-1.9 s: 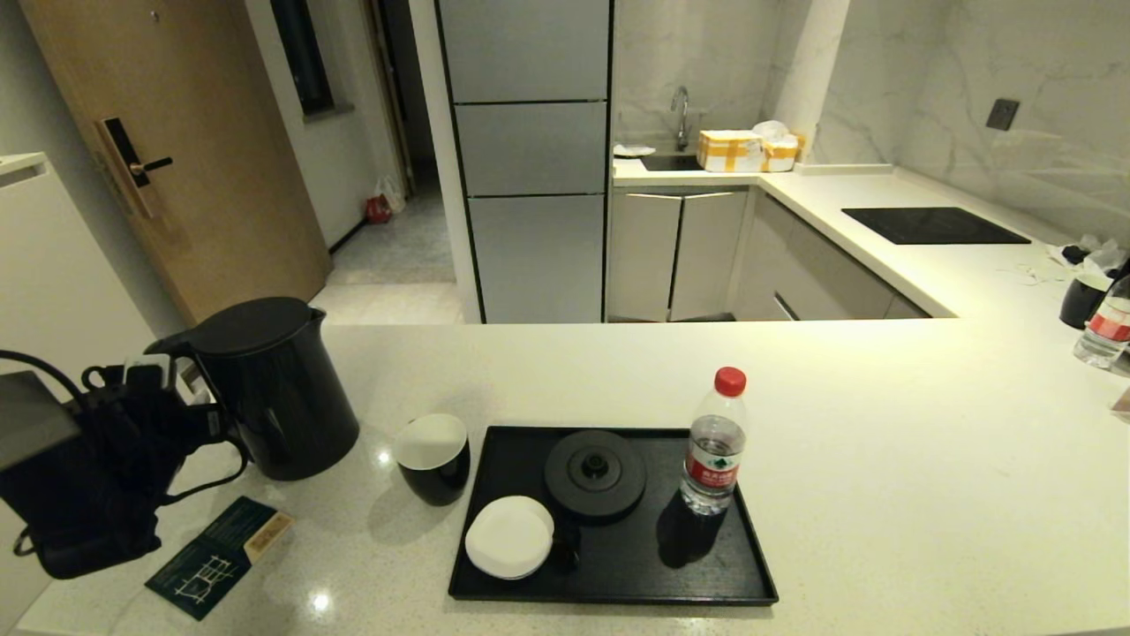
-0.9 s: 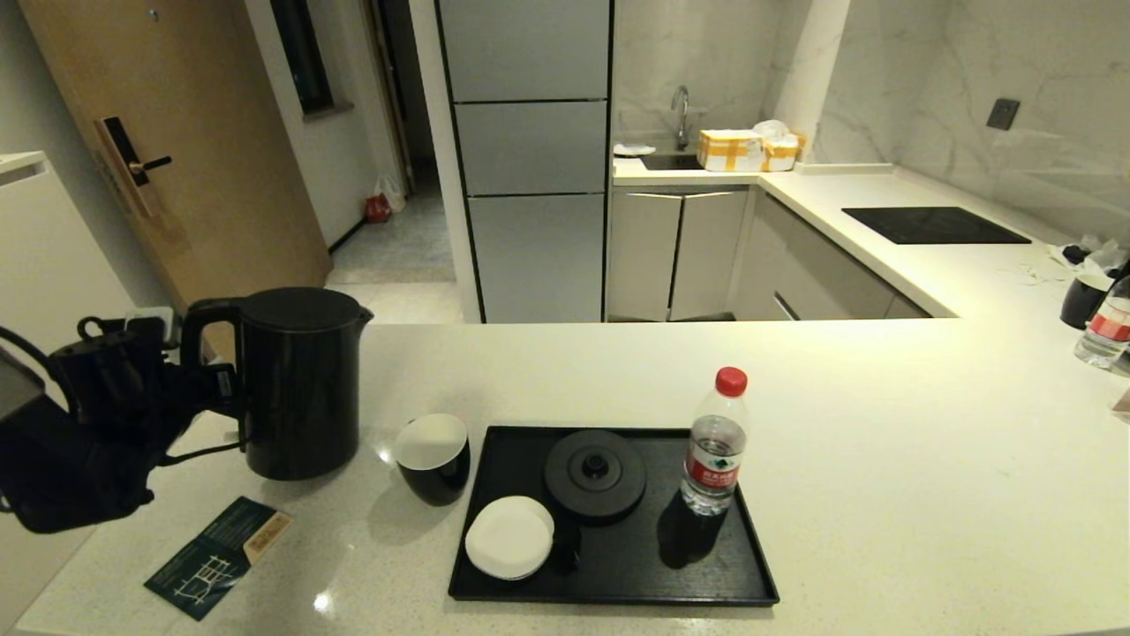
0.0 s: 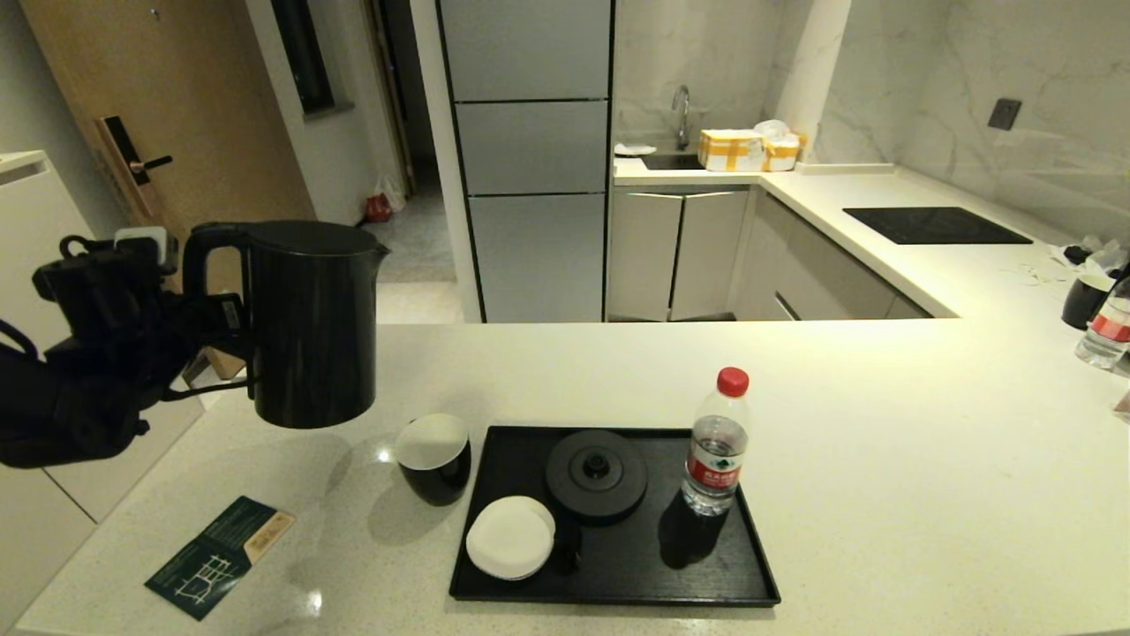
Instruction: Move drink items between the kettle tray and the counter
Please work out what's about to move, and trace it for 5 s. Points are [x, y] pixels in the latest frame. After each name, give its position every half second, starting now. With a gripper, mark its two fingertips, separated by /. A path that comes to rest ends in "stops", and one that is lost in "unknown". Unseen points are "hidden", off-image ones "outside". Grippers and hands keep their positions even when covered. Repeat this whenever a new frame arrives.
black electric kettle: [302, 320] [349, 257] [437, 272] [507, 292] [560, 344] [588, 376] [608, 393] [620, 405] [612, 404] [596, 403] [599, 408]
robot's left gripper: [208, 296]/[230, 294] [242, 239]/[266, 236] [309, 235]/[332, 234] [399, 266]/[421, 264] [454, 313]/[476, 312] [481, 335]/[501, 334] [509, 359]/[529, 359] [524, 376]/[543, 376] [512, 376]/[528, 377] [497, 379]/[514, 381] [509, 398]/[526, 401]

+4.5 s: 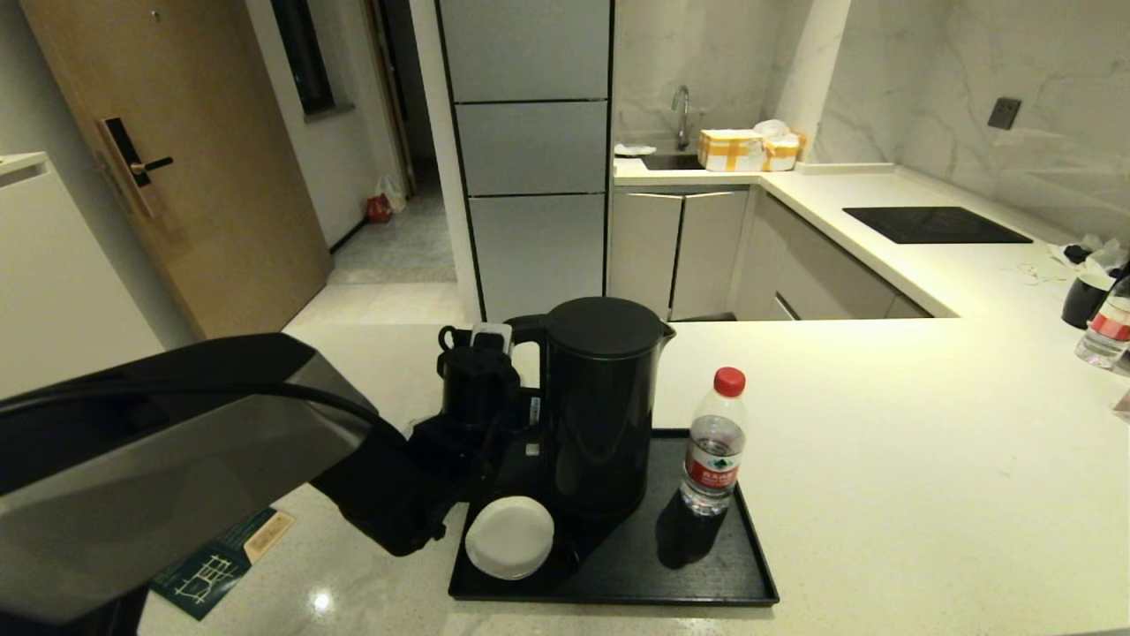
black electric kettle: [595, 403] [599, 408] [604, 414] [607, 417] [607, 409] [606, 401] [610, 402] [621, 417] [623, 424] [623, 424] [609, 419]
robot's left gripper: [497, 381]/[514, 382] [511, 400]/[528, 403] [514, 418]/[532, 422] [507, 419]/[525, 423] [490, 414]/[535, 426] [485, 401]/[543, 417] [478, 392]/[544, 412] [475, 386]/[544, 406] [469, 374]/[541, 396] [462, 371]/[535, 392] [450, 364]/[523, 385]

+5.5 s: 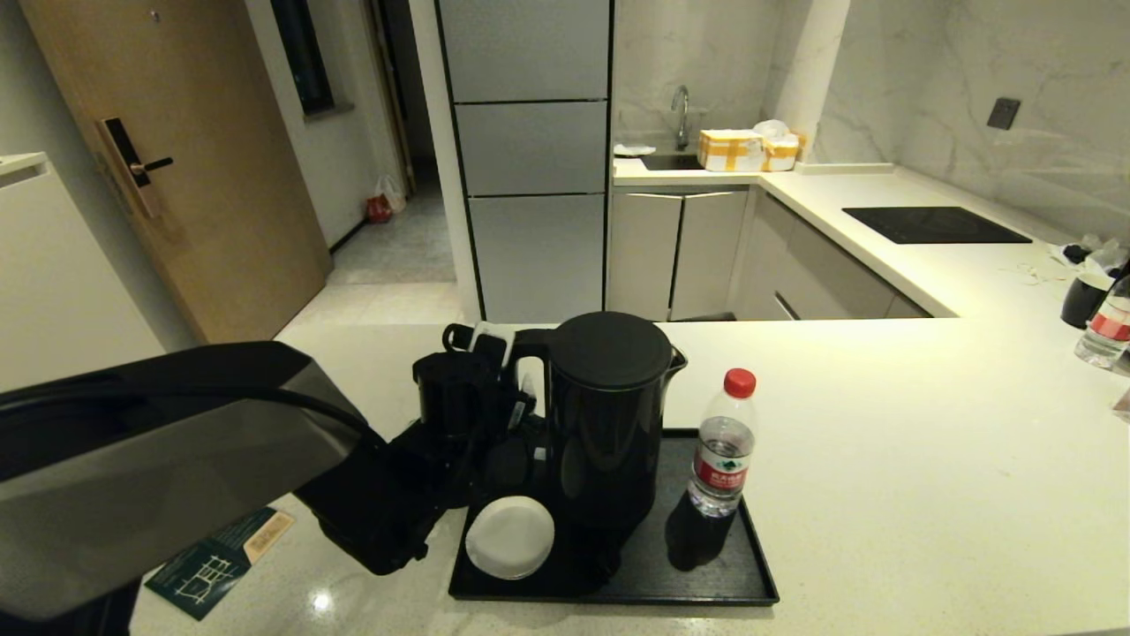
robot's left gripper: [443, 360]/[518, 380] [445, 369]/[522, 391] [445, 376]/[528, 399] [395, 366]/[490, 387] [185, 315]/[325, 319] outside/[53, 379] outside outside [248, 581]/[346, 597] [325, 585]/[342, 587] [351, 569]/[360, 570]

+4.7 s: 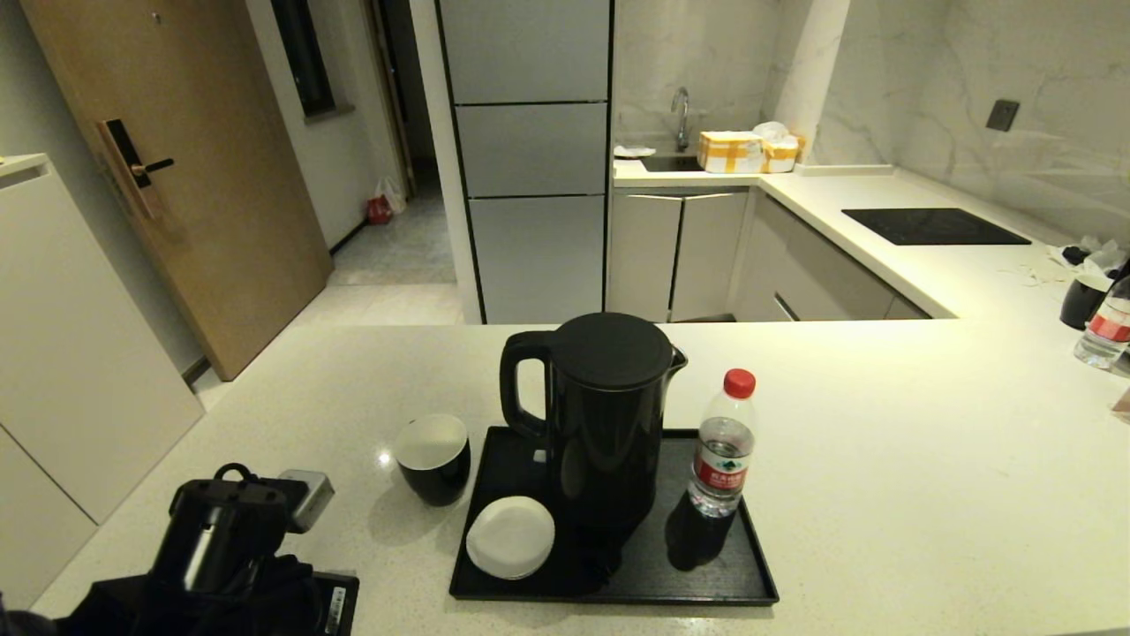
robot's left gripper: [338, 581]/[342, 581] [349, 562]/[378, 567] [356, 520]/[418, 531] [385, 490]/[455, 506] [383, 480]/[456, 493] [392, 465]/[466, 476] [394, 455]/[468, 464] [397, 457]/[470, 466] [404, 460]/[465, 467] [403, 460]/[464, 468] [393, 455]/[457, 461]

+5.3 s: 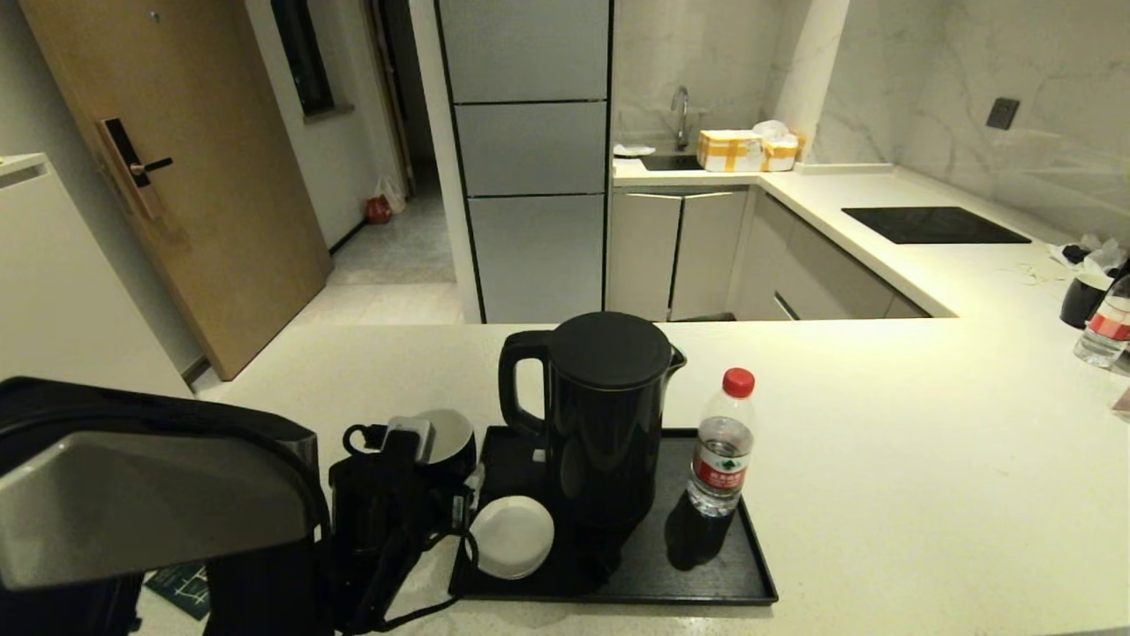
black mug with white interior: [438, 454] [468, 482] [497, 507] [510, 514] [515, 506] [514, 503] [512, 500] [516, 487] stops
robot's left gripper: [401, 462]/[467, 470] [432, 492]/[500, 506] [462, 516]/[530, 540] [468, 525]/[534, 549] [477, 517]/[539, 539] [470, 517]/[533, 538] [472, 511]/[535, 532] [478, 496]/[541, 515] [480, 504]/[541, 523] [469, 525]/[530, 544] [481, 535]/[516, 546]

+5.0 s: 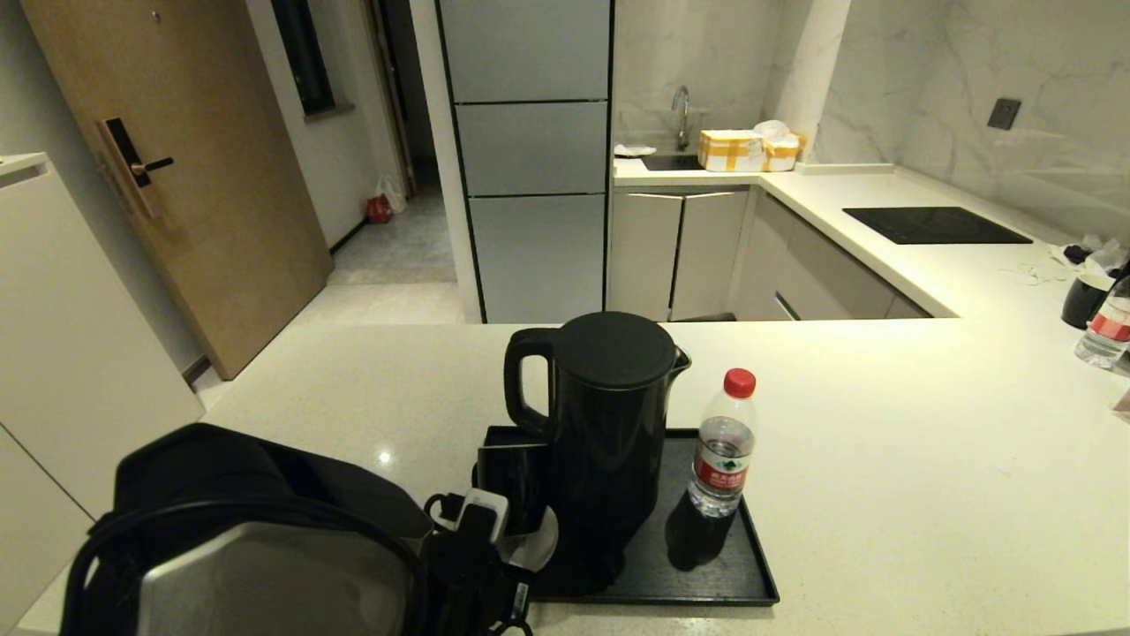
black mug with white interior: [512, 488] [511, 468] stops
white saucer: [514, 535] [520, 531] [523, 528] [522, 519] stops
robot's left gripper: [481, 535]/[516, 546] [497, 540]/[500, 541] [497, 541]/[500, 542] [490, 524]/[493, 525] [457, 502]/[460, 502] [394, 509]/[398, 509] [218, 477]/[222, 477] outside outside stops

